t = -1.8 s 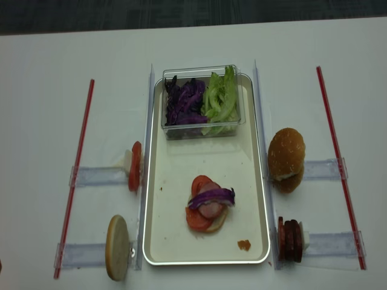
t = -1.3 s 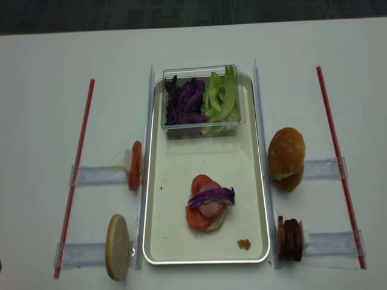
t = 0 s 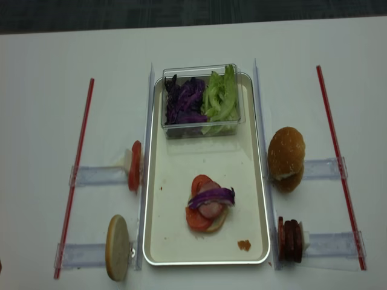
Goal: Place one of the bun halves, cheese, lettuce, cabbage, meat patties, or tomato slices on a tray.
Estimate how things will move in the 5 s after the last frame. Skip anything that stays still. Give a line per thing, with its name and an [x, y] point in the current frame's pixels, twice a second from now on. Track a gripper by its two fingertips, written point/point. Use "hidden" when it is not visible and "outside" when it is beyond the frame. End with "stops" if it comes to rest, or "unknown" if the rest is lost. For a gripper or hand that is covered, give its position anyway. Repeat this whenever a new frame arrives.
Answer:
black robot gripper: outside [366, 230]/[383, 254] [359, 232]/[378, 248] [355, 207]/[374, 219] [343, 191]/[363, 200] [327, 176]/[349, 183] [319, 158]/[342, 162] [311, 151]/[335, 153] [302, 147]/[328, 149] [293, 143]/[322, 144] [295, 135]/[323, 134]

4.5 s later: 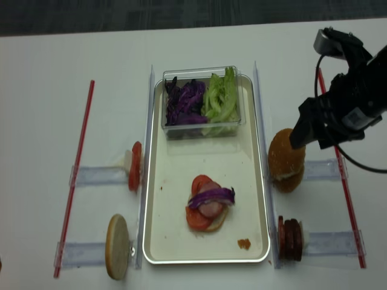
black robot gripper: [293, 143]/[322, 144] [295, 135]/[323, 134] [296, 135]/[324, 133] [296, 136]/[325, 133] [295, 133]/[324, 131] [295, 133]/[323, 132] [295, 134]/[323, 132] [288, 142]/[317, 140] [283, 145]/[310, 143] [282, 146]/[305, 145] [284, 148]/[303, 148]

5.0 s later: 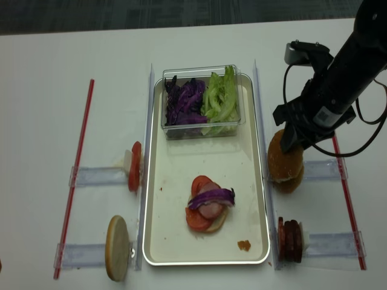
sesame top bun half: [285, 155] [285, 156] [285, 157] [285, 157] [285, 157] [285, 156] [285, 155] [282, 144] [262, 136] [241, 130] [228, 153]
black robot gripper: [284, 148]/[303, 147] [284, 150]/[301, 150] [285, 153]/[301, 152] [285, 153]/[299, 152] [285, 152]/[298, 151] [285, 152]/[297, 151] [285, 150]/[296, 150] [281, 139]/[293, 140] [264, 130]/[275, 133] [245, 124]/[255, 128] [235, 148]/[243, 152]

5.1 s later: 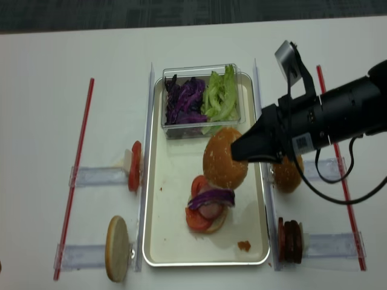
sesame top bun half: [225, 158] [221, 164] [221, 164] [219, 165] [215, 172] [212, 182] [210, 191] [209, 194] stops
black robot gripper: [232, 153]/[241, 158] [228, 158]/[237, 164] [227, 159]/[236, 164] [226, 159]/[235, 165] [222, 166]/[231, 172] [218, 176]/[226, 182] [216, 185]/[224, 190] [215, 188]/[223, 193] [212, 186]/[223, 193] [209, 183]/[224, 193] [208, 178]/[223, 190]

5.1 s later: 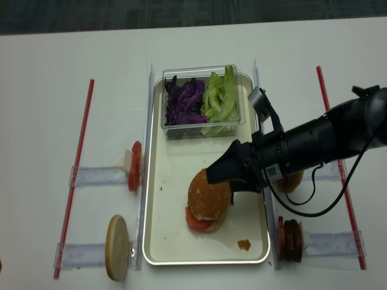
black robot gripper: [207, 177]/[223, 189] [208, 177]/[223, 189] [210, 178]/[224, 188] [211, 177]/[225, 186] [212, 171]/[231, 179] [218, 163]/[238, 168] [227, 154]/[246, 155] [242, 151]/[261, 149] [261, 151]/[281, 147] [283, 148]/[303, 143] [305, 145]/[332, 138]

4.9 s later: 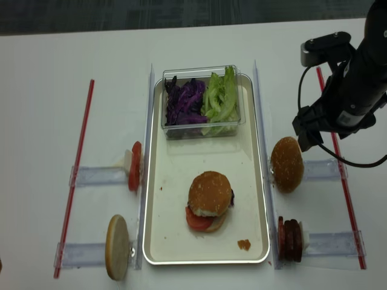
black robot gripper: [302, 146]/[322, 140] [325, 138]/[365, 134] [340, 130]/[382, 129] [346, 133]/[385, 132] [352, 142]/[386, 143] [359, 152]/[386, 155] [365, 177]/[386, 181] [371, 202]/[386, 207] [378, 218]/[386, 225] [384, 223]/[386, 231] [385, 224]/[386, 233]

